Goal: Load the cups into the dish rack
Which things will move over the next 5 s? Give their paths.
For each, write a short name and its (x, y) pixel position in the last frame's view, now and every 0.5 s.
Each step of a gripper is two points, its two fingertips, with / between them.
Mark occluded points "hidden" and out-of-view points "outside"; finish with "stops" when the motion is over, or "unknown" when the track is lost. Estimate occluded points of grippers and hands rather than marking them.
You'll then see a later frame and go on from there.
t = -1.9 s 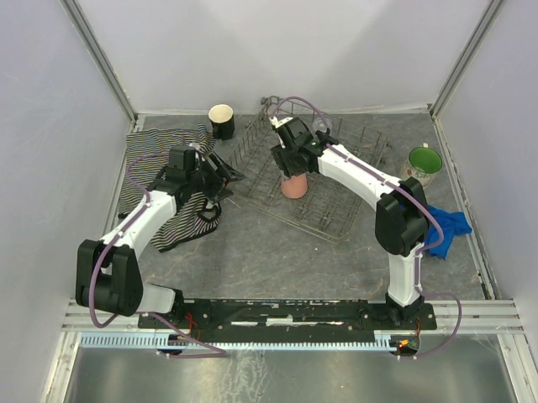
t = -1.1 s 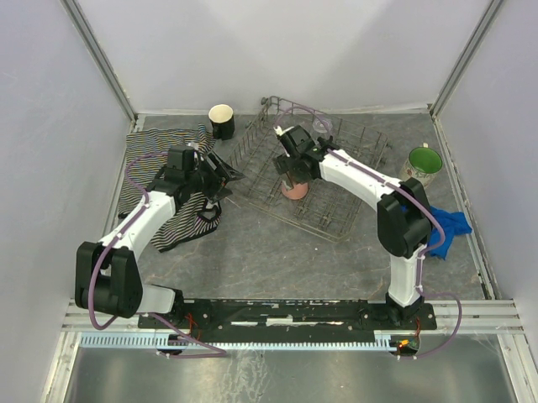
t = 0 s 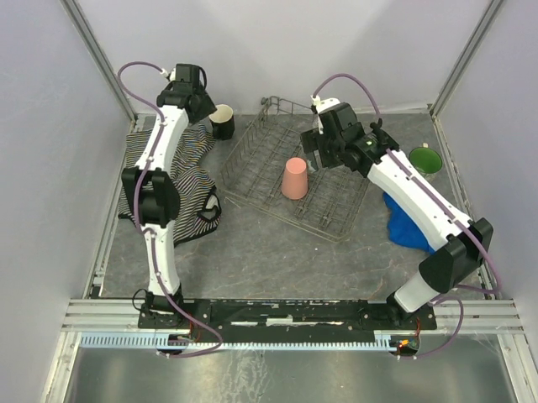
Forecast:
black mug: (222, 122) (222, 122) (222, 122) (222, 122) (223, 122) (224, 118) (227, 98) (238, 93) (273, 99) (298, 106) (304, 109)
robot's left gripper: (198, 120)/(211, 111) (195, 126)/(207, 119) (204, 128)/(217, 120) (207, 122)/(218, 115) (214, 125)/(216, 124) (216, 126)/(218, 125) (217, 98)/(218, 96) (229, 98)/(230, 96) (271, 108)/(271, 105) (295, 115)/(295, 112) (301, 118)/(301, 116)
robot's right gripper: (312, 162)/(341, 153) (321, 164)/(350, 155) (322, 167)/(351, 157) (324, 165)/(354, 156) (321, 164)/(350, 155) (319, 160)/(345, 155) (307, 156)/(321, 159) (300, 128)/(298, 139) (301, 127)/(296, 138) (299, 130)/(296, 140) (296, 129)/(294, 136)

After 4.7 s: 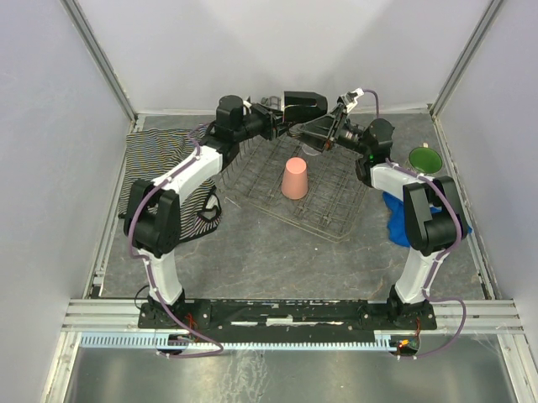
black mug: (304, 108) (304, 110) (304, 110) (305, 108) (306, 107) (311, 109) (321, 115) (333, 118) (343, 121) (347, 123) (347, 123)
robot's left gripper: (299, 118)/(299, 115) (300, 120)/(300, 117) (302, 121)/(302, 118) (303, 120)/(303, 117) (304, 118)/(304, 115) (306, 124)/(307, 109) (297, 135)/(298, 118) (262, 125)/(267, 110) (239, 118)/(252, 112) (234, 126)/(247, 124) (238, 130)/(253, 129)
robot's right gripper: (298, 128)/(296, 137) (292, 131)/(291, 137) (293, 127)/(291, 133) (293, 128)/(292, 131) (293, 127)/(292, 129) (292, 129)/(292, 132) (309, 132)/(309, 135) (329, 139)/(331, 142) (340, 143)/(344, 145) stops

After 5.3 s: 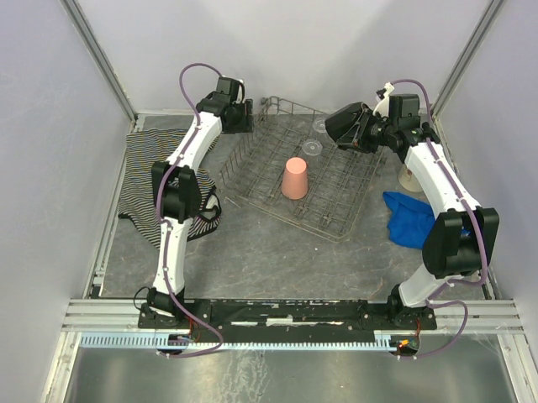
wire dish rack: (299, 169) (303, 165) (308, 157) (312, 156) stops
pink cup: (294, 179) (299, 176) (307, 169) stops
robot's left gripper: (236, 132)/(253, 131) (244, 142)/(249, 142) (243, 149)/(245, 149) (236, 153)/(255, 152) (236, 143)/(255, 140) (238, 135)/(257, 129) (239, 138)/(258, 131) (239, 139)/(258, 133) (240, 138)/(258, 131) (241, 136)/(260, 129) (267, 137)/(284, 127)
robot's right gripper: (339, 141)/(343, 143) (341, 143)/(345, 145) (352, 148)/(356, 149) (350, 133)/(355, 134) (342, 133)/(346, 134) (340, 140)/(345, 140) (342, 145)/(347, 145) (341, 147)/(346, 147) (337, 157)/(354, 157) (339, 151)/(357, 152) (364, 138)/(385, 141)

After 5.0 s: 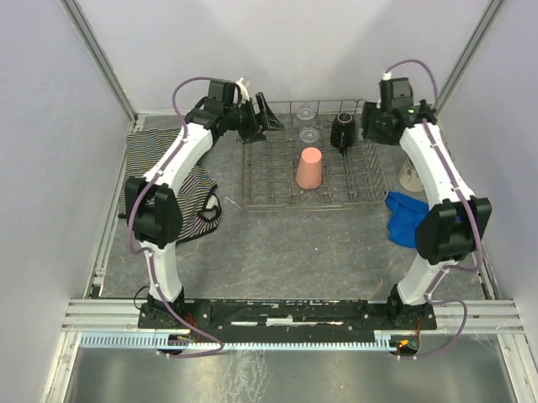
floral mug with green inside: (421, 169) (421, 169) (421, 169) (421, 169) (421, 169) (420, 169) (420, 168) (405, 145) (384, 115) (356, 104) (333, 111)
robot's left gripper: (266, 138)/(283, 128) (283, 133)/(296, 120) (283, 136)/(296, 123) (280, 133)/(293, 120) (279, 133)/(292, 120) (278, 137)/(291, 123) (273, 134)/(284, 121) (272, 137)/(279, 122) (277, 112)/(277, 98) (287, 110)/(289, 100) (289, 90)/(290, 89)
robot's right gripper: (363, 138)/(384, 141) (426, 148)/(443, 163) (426, 145)/(437, 160) (431, 154)/(443, 167) (427, 173)/(439, 185) (424, 176)/(432, 184) (426, 182)/(429, 185) (413, 176)/(416, 180) (411, 125)/(412, 130) (346, 113)/(346, 118) (321, 121)/(321, 125)

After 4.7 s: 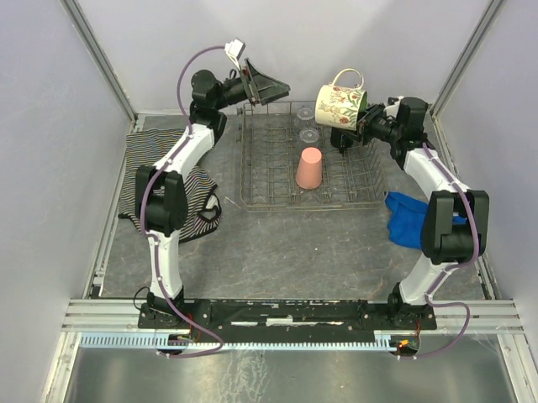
floral mug with green inside: (341, 106) (327, 115) (313, 123) (306, 127) (300, 133) (298, 137) (293, 142) (290, 146) (293, 142) stops
robot's left gripper: (288, 92)/(289, 87) (290, 97)/(291, 94) (293, 103)/(293, 100) (309, 110)/(307, 108) (311, 115)/(309, 113) (309, 119)/(308, 117) (307, 117)/(306, 115) (307, 122)/(306, 119) stops
robot's right gripper: (335, 119)/(336, 124) (311, 128)/(312, 132) (308, 137)/(309, 141) (300, 143)/(301, 147) (294, 148)/(294, 152) (294, 153)/(295, 157) (288, 159)/(289, 163) (288, 161)/(289, 165) (290, 157)/(291, 162) stops

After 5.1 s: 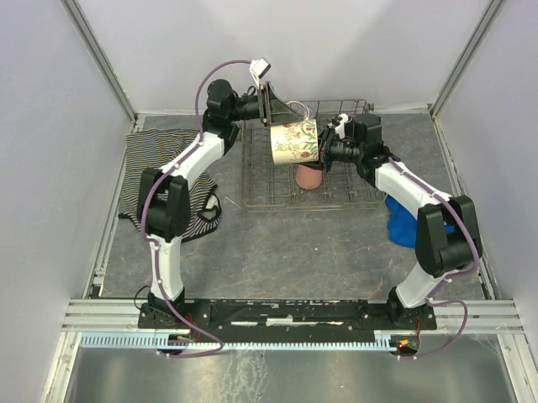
floral mug with green inside: (294, 140) (295, 143) (289, 144) (279, 145) (268, 139) (270, 142) (272, 152) (270, 159) (268, 165) (267, 169) (267, 173)
robot's left gripper: (304, 120)/(303, 118) (302, 120)/(303, 119) (291, 125)/(293, 123) (282, 125)/(284, 123) (266, 118)/(269, 115) (271, 125)/(274, 122) (271, 136)/(275, 133) (271, 149)/(275, 147) (265, 155)/(269, 153) (263, 162)/(267, 161) (265, 161)/(271, 159)
robot's right gripper: (291, 156)/(291, 160) (290, 158)/(291, 162) (286, 160)/(287, 167) (294, 156)/(295, 164) (304, 152)/(307, 160) (323, 155)/(325, 162) (331, 159)/(334, 165) (335, 169)/(339, 175) (335, 171)/(340, 177) stops

